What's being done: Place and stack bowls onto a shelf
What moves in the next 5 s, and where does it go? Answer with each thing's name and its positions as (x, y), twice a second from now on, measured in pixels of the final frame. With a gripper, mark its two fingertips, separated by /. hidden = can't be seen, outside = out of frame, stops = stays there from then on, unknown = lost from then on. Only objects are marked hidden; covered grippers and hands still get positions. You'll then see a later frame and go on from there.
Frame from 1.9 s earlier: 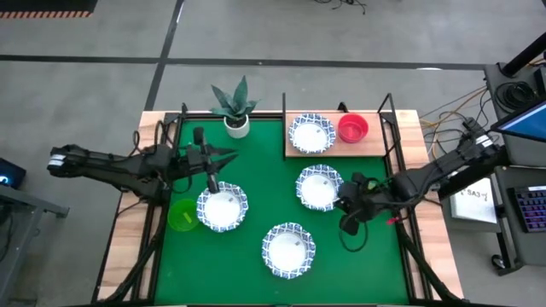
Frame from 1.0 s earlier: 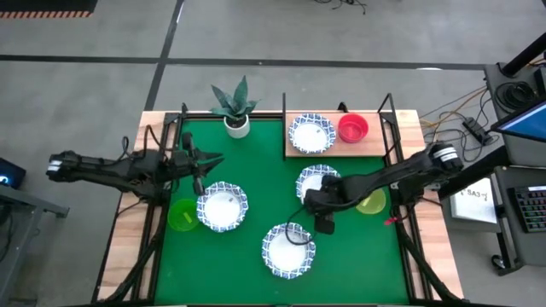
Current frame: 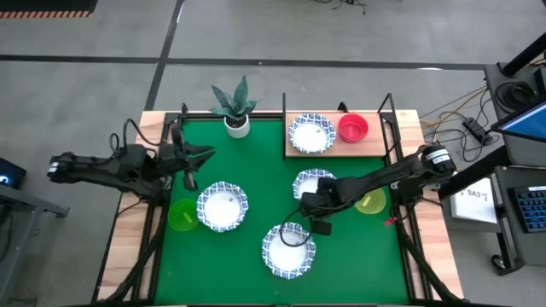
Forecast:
blue patterned paper bowl: (316, 189) (299, 170) (306, 146) (311, 128) (312, 129) stops
robot's right gripper: (316, 209)/(316, 209) (303, 194)/(303, 194) (316, 156)/(316, 156) (313, 142)/(313, 142) (311, 143)/(312, 140) (307, 148)/(309, 144) (317, 192)/(322, 187) (347, 204)/(355, 198) (349, 209)/(357, 203) (348, 210)/(356, 204) (349, 208)/(352, 205)

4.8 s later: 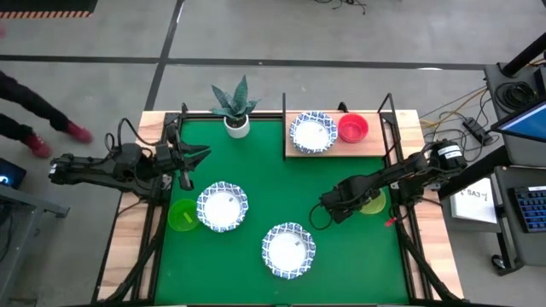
yellow translucent bowl: (369, 198) hidden hidden hidden (360, 120) (353, 125) stops
robot's right gripper: (348, 209)/(355, 204) (345, 207)/(345, 207) (333, 186)/(333, 186) (342, 144)/(342, 144) (347, 127)/(347, 127) (345, 130)/(346, 129) (345, 130)/(346, 129) (344, 131)/(347, 128) (342, 127)/(345, 123) (342, 124)/(342, 123) (341, 125)/(341, 125)

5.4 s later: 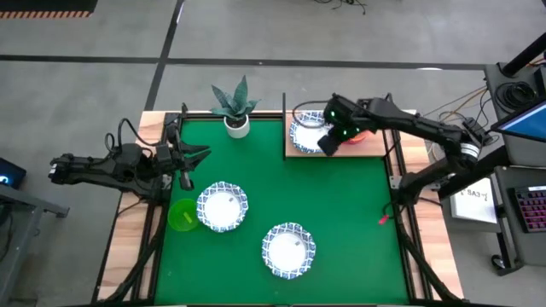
blue patterned paper bowl: (288, 250) (288, 250) (288, 250) (288, 250) (288, 250) (290, 243) (300, 202) (311, 160) (316, 133) (315, 128) (315, 120)
robot's right gripper: (330, 136)/(331, 136) (313, 179)/(317, 176) (298, 222)/(302, 213) (295, 229)/(296, 220) (287, 234)/(288, 225) (289, 229)/(289, 228) (297, 194)/(297, 194) (325, 131)/(325, 131) (329, 119)/(329, 119) (326, 113)/(326, 113) (327, 105)/(328, 104)

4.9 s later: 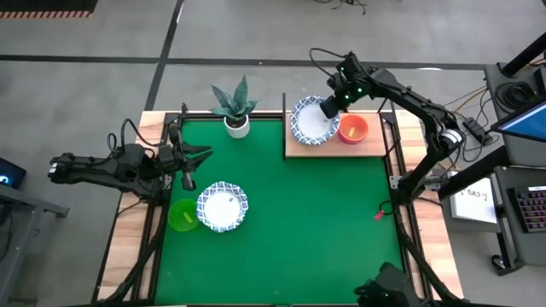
green translucent bowl: (183, 215) (183, 215) (183, 215) (183, 215) (183, 215) (183, 215) (183, 215) (183, 215) (183, 215) (192, 217) (214, 212)
robot's left gripper: (212, 148)/(213, 151) (212, 148)/(213, 151) (212, 148)/(213, 151) (212, 148)/(213, 151) (227, 157)/(228, 159) (233, 181)/(233, 183) (193, 223)/(193, 226) (187, 223)/(188, 231) (191, 228)/(192, 234) (190, 239)/(190, 240) (214, 230)/(214, 230)
robot's right gripper: (326, 106)/(327, 105) (332, 95)/(336, 92) (331, 98)/(334, 97) (323, 103)/(325, 101) (318, 140)/(319, 137) (326, 188)/(326, 184) (329, 206)/(329, 203) (330, 206)/(329, 202) (330, 206)/(329, 202) (330, 206)/(329, 202) (334, 213)/(333, 210)

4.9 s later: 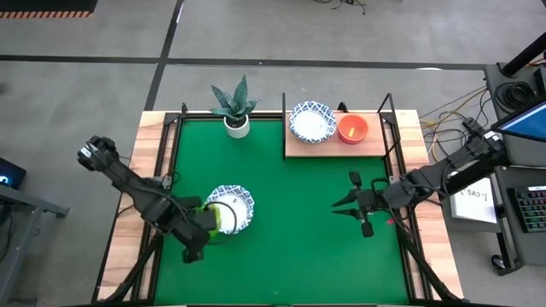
green translucent bowl: (204, 220) (256, 179) (297, 152) (317, 137) (330, 126) (344, 119) (348, 118) (347, 119) (348, 120) (351, 124) (353, 126)
robot's left gripper: (202, 237)/(202, 237) (252, 197)/(252, 197) (294, 169)/(294, 169) (315, 154)/(315, 154) (328, 144)/(328, 144) (342, 134)/(342, 134) (347, 134)/(347, 134) (348, 135)/(348, 135) (348, 129)/(348, 133) (347, 122)/(347, 128) (321, 134)/(322, 141)
robot's right gripper: (332, 211)/(331, 207) (350, 229)/(349, 225) (363, 243)/(361, 239) (373, 244)/(370, 240) (372, 243)/(370, 240) (372, 243)/(370, 240) (371, 244)/(368, 241) (371, 245)/(368, 241) (371, 244)/(369, 241) (371, 244)/(368, 241) (364, 232)/(362, 228)

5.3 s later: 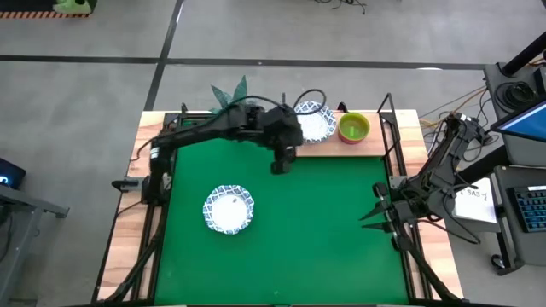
blue patterned paper bowl: (229, 209) (229, 209) (229, 209) (229, 209) (229, 209) (229, 209) (229, 209) (230, 209) (237, 205) (267, 164) (298, 118)
robot's left gripper: (295, 144)/(295, 151) (275, 166)/(274, 174) (252, 162)/(253, 169) (233, 159)/(234, 167) (221, 156)/(222, 164) stops
robot's right gripper: (361, 226)/(359, 222) (350, 216)/(349, 212) (328, 212)/(328, 208) (292, 208)/(292, 204) (259, 217)/(258, 213) (243, 218)/(242, 215) (242, 230)/(239, 222) (243, 226)/(241, 222) (246, 220)/(246, 220) (265, 187)/(265, 187) (306, 130)/(306, 130)

